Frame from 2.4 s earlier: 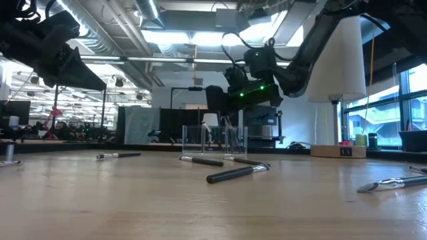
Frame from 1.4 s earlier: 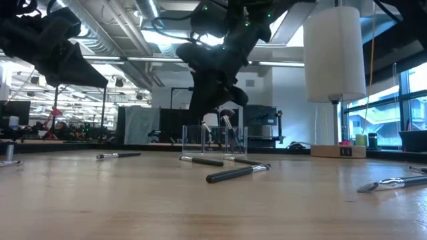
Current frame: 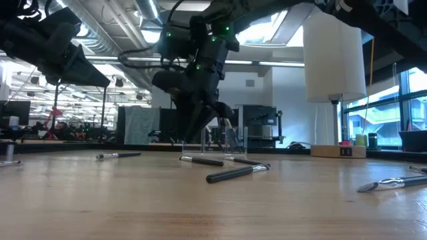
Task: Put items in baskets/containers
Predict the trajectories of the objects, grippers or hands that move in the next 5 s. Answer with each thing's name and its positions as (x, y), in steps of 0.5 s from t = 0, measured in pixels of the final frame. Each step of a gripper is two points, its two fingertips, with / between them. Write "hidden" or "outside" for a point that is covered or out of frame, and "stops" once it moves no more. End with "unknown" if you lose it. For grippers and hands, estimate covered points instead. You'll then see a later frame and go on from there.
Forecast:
short black makeup brush: (202, 161) (204, 160) (206, 159) (189, 118) (182, 101) (193, 87) (202, 96) (206, 101) (212, 119) (213, 132) (212, 133)
robot's left gripper: (108, 84)/(110, 83) (108, 85)/(109, 84) (108, 85)/(109, 84) (108, 86)/(108, 85) (100, 97)/(100, 96) (90, 99)/(90, 98) (101, 85)/(102, 85) (102, 92)/(103, 92) (101, 94)/(102, 94) stops
robot's right gripper: (182, 141)/(188, 143) (190, 162)/(196, 163) (197, 168)/(198, 168) (169, 111)/(170, 112) (173, 90)/(174, 90) (188, 73)/(190, 74) (198, 82)/(199, 82) (201, 86)/(203, 87) (205, 103)/(206, 103) (206, 111)/(211, 112) (193, 106)/(198, 107)

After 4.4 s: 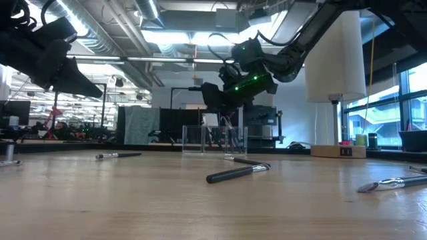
long thin black makeup brush: (246, 162) (246, 162) (246, 162) (246, 162) (246, 162) (246, 162) (240, 159) (226, 150) (211, 141) (189, 146) (166, 155)
black brush with silver ferrule: (119, 155) (119, 155) (119, 155) (119, 155) (119, 155) (119, 155) (119, 155) (119, 155) (119, 155) (110, 155) (100, 155)
robot's left gripper: (101, 95)/(102, 95) (101, 95)/(102, 95) (101, 95)/(102, 94) (109, 83)/(110, 82) (108, 87)/(109, 86) (108, 92)/(109, 92) stops
robot's right gripper: (206, 111)/(211, 112) (196, 105)/(201, 106) (171, 101)/(175, 103) (140, 40)/(141, 47) (169, 89)/(174, 92) (206, 112)/(213, 114) (225, 151)/(233, 152) (238, 170)/(242, 169) (208, 146)/(208, 146) (169, 96)/(170, 96) (150, 135)/(152, 134)

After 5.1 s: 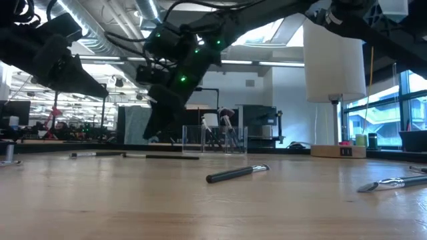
long thin black makeup brush: (161, 157) (163, 157) (163, 157) (163, 157) (163, 157) (159, 148) (164, 110) (173, 98) (180, 114) (188, 120) (192, 131)
robot's left gripper: (107, 95)/(108, 94) (106, 97)/(107, 96) (106, 97)/(106, 97) (104, 101)/(104, 100) (104, 101)/(104, 100) (101, 104)/(101, 104) (94, 112)/(94, 112) stops
robot's right gripper: (145, 138)/(147, 136) (139, 150)/(141, 150) (126, 143)/(128, 143) (123, 144)/(129, 144) (131, 161)/(134, 160) (126, 150)/(126, 150) (139, 82)/(139, 82) (156, 82)/(156, 82) (163, 90)/(163, 90) (172, 92)/(173, 92) (171, 100)/(177, 98)

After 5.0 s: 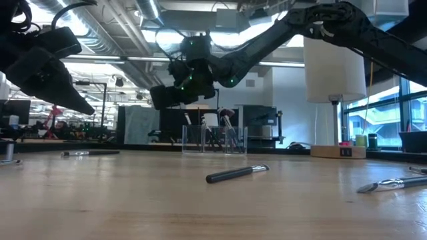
black brush with silver ferrule: (91, 153) (91, 153) (91, 153) (91, 153) (91, 153) (91, 153) (101, 145) (125, 125) (148, 105) (187, 89) (198, 103)
robot's left gripper: (93, 113)/(93, 112) (91, 115)/(91, 115) (94, 116)/(94, 115) (99, 125)/(101, 125) (91, 141)/(94, 142) (100, 141)/(106, 142) (79, 152)/(85, 152) (79, 158)/(80, 158) (141, 107)/(141, 108) (178, 85)/(177, 87) (194, 97)/(193, 98)
robot's right gripper: (171, 100)/(177, 98) (167, 79)/(173, 80) (243, 96)/(246, 96) (276, 155)/(274, 157) (247, 116)/(246, 117) (220, 106)/(223, 111) (222, 95)/(223, 103) (223, 93)/(224, 101) (257, 68)/(258, 75) (267, 67)/(270, 72) (269, 70)/(272, 74)

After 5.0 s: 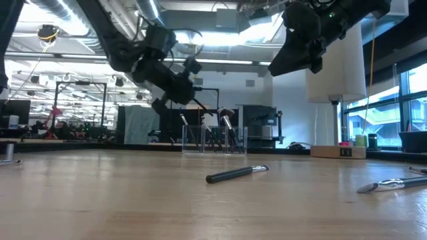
black brush with silver ferrule: (198, 103) (211, 130) (213, 136) (213, 136) (213, 136) (213, 136) (213, 136) hidden hidden hidden hidden
thick black makeup brush: (238, 173) (238, 173) (238, 173) (238, 173) (238, 173) (238, 173) (238, 173) (233, 173) (223, 160) (214, 133) (205, 105)
robot's left gripper: (194, 97)/(193, 98) (201, 108)/(199, 109) (204, 105)/(197, 111) (197, 78)/(196, 89) (192, 116)/(194, 125) (209, 131)/(216, 126) (242, 150)/(253, 147) (245, 167)/(257, 166) (242, 172)/(244, 172) (240, 117)/(242, 117) (198, 71)/(199, 72)
robot's right gripper: (269, 70)/(272, 74) (277, 83)/(280, 86) (276, 83)/(279, 85) (276, 82)/(279, 85) (275, 82)/(279, 85) (276, 83)/(279, 86) (283, 90)/(287, 92) (288, 93)/(292, 95) (288, 93)/(292, 95) (291, 95)/(295, 96) (295, 98)/(300, 99)

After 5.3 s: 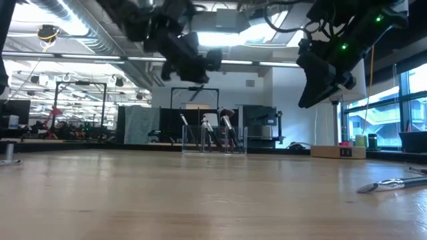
thick black makeup brush: (199, 89) (202, 100) (204, 111) (205, 116) (206, 124) (208, 135) stops
robot's left gripper: (206, 82)/(207, 81) (207, 89)/(209, 89) (208, 99)/(210, 98) (206, 99)/(207, 99) (205, 100)/(207, 99) (206, 100)/(209, 98) (221, 99)/(224, 98) (218, 103)/(225, 100) (212, 123)/(219, 121) (216, 127)/(223, 124) (217, 131)/(222, 129)
robot's right gripper: (300, 106)/(304, 107) (296, 104)/(300, 104) (296, 104)/(301, 105) (294, 103)/(298, 103) stops

